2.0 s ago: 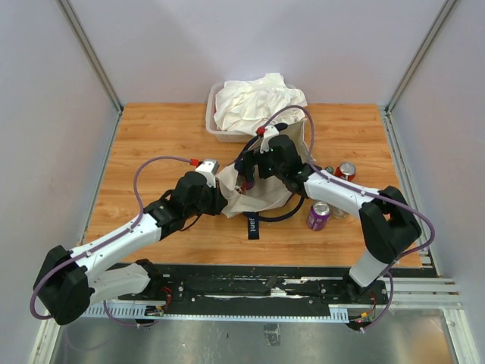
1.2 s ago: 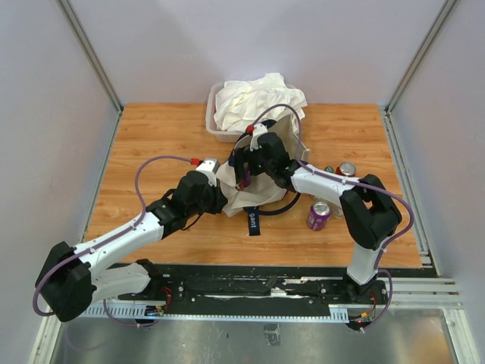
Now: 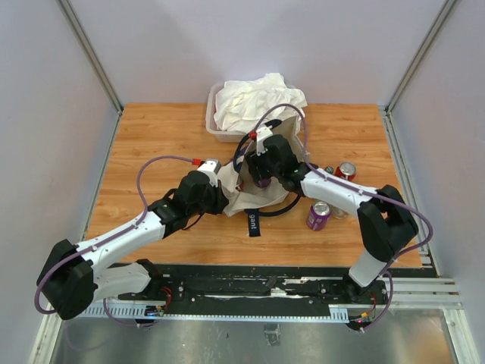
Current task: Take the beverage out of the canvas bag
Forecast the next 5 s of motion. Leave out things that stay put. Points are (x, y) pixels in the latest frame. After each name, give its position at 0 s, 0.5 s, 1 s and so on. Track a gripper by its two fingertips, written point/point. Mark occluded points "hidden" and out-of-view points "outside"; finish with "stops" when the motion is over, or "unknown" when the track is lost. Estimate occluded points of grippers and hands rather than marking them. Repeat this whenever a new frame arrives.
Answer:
purple soda can: (262, 177) (273, 154) (292, 185) (288, 222) (288, 225) stops
robot's right gripper: (250, 170)/(264, 161) (264, 152)/(282, 141) (284, 186)/(301, 170) (282, 221)/(296, 208) (282, 221)/(297, 212) (279, 214)/(301, 202) (267, 179)/(276, 172) (240, 198)/(258, 182) (232, 191)/(251, 176) (230, 183)/(250, 169) (226, 186)/(245, 172)

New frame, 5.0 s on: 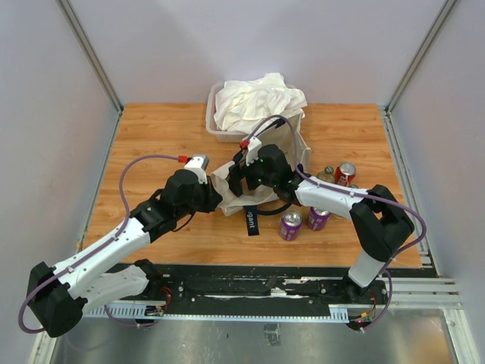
beige canvas bag: (262, 166) (261, 166) (260, 166) (259, 167) (259, 167) (258, 164) (247, 154) (235, 152) (229, 152) stops
red cola can: hidden hidden (239, 184) (239, 184) hidden (257, 172) hidden hidden hidden (290, 193) (293, 194)
robot's left gripper: (221, 196)/(221, 196) (221, 197)/(221, 197) (221, 198)/(221, 198) (222, 200)/(222, 200) (224, 201)/(224, 201) (222, 192)/(222, 192) (198, 164)/(198, 164) (177, 160)/(179, 159) (171, 158)/(192, 153) (163, 163)/(189, 157) (158, 176)/(185, 170)
robot's right gripper: (226, 186)/(245, 172) (222, 186)/(239, 171) (222, 187)/(237, 173) (226, 189)/(238, 178) (234, 189)/(247, 177) (251, 170)/(266, 156) (273, 165)/(291, 151) (285, 172)/(303, 158) (288, 182)/(305, 173) (283, 193)/(298, 184) (280, 194)/(301, 184)

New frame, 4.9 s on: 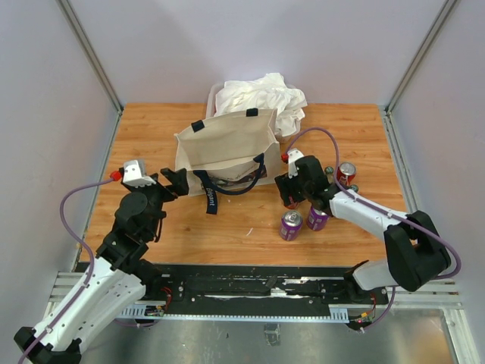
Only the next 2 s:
robot's left gripper: (157, 174)/(184, 167) (160, 181)/(187, 175) (150, 171)/(178, 162) (140, 173)/(169, 162) (132, 174)/(160, 160)
robot's right gripper: (282, 195)/(300, 186) (280, 185)/(303, 173) (320, 135)/(351, 133) (382, 155)/(409, 173) (383, 161)/(411, 180)

